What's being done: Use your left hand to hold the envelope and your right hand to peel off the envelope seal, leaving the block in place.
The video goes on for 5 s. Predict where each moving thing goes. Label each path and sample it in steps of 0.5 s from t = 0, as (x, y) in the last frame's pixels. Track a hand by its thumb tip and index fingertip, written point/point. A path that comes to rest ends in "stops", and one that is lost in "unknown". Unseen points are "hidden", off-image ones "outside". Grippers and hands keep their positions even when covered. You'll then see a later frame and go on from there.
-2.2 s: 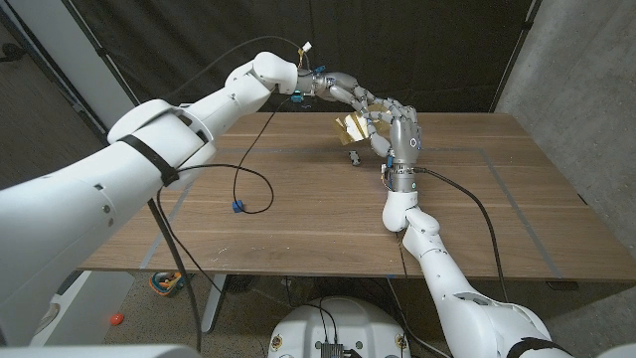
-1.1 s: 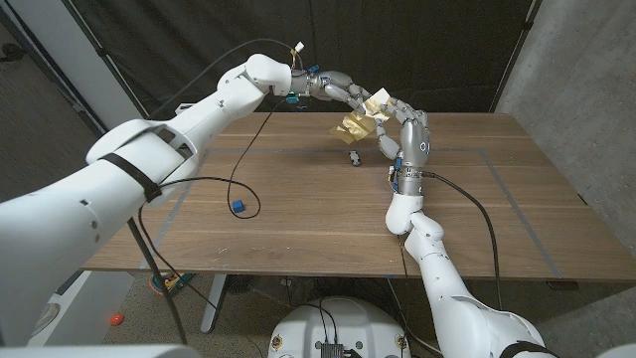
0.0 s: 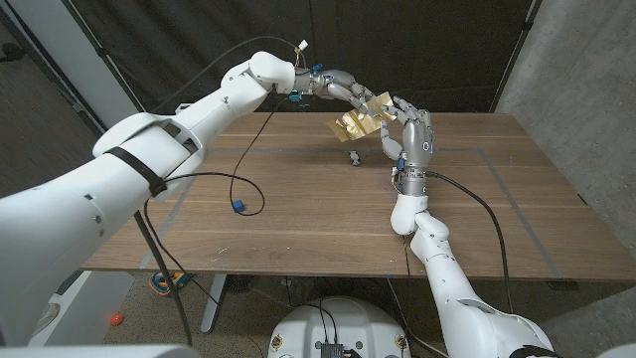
gold foil envelope: (362, 116) (362, 120) (360, 122) (358, 123) (357, 119) (361, 107) (369, 106) (375, 106) (374, 109) stops
left robot hand: (366, 111)/(378, 105) (366, 114)/(378, 108) (367, 117)/(378, 110) (367, 117)/(379, 109) (365, 111)/(377, 104) (363, 99)/(373, 89) (369, 99)/(377, 88) (374, 100)/(381, 88) (375, 102)/(384, 92) stops
right robot hand: (383, 121)/(383, 107) (380, 124)/(378, 114) (378, 127)/(374, 118) (378, 129)/(372, 122) (379, 132)/(373, 127) (386, 132)/(381, 127) (389, 120)/(388, 114) (391, 110)/(392, 104) (388, 110)/(386, 100) (385, 109)/(381, 96) (389, 111)/(386, 98)

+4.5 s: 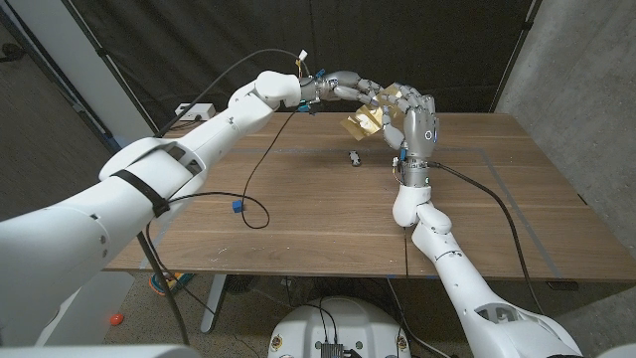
gold foil envelope: (374, 111) (373, 111) (373, 111) (373, 111) (372, 112) (372, 113) (372, 110) (372, 105) (369, 101) (362, 99) (356, 96)
left robot hand: (377, 104)/(387, 95) (376, 104)/(386, 94) (376, 103)/(385, 93) (376, 103)/(386, 93) (377, 104)/(388, 95) (377, 104)/(389, 95) (375, 101)/(387, 93) (373, 97)/(385, 88) (369, 95)/(379, 85) (359, 95)/(367, 85) (349, 95)/(355, 85)
right robot hand: (385, 109)/(381, 96) (389, 111)/(386, 98) (393, 112)/(391, 99) (393, 112)/(394, 100) (388, 111)/(390, 101) (388, 111)/(387, 104) (391, 112)/(387, 106) (395, 112)/(388, 108) (400, 112)/(390, 109) stops

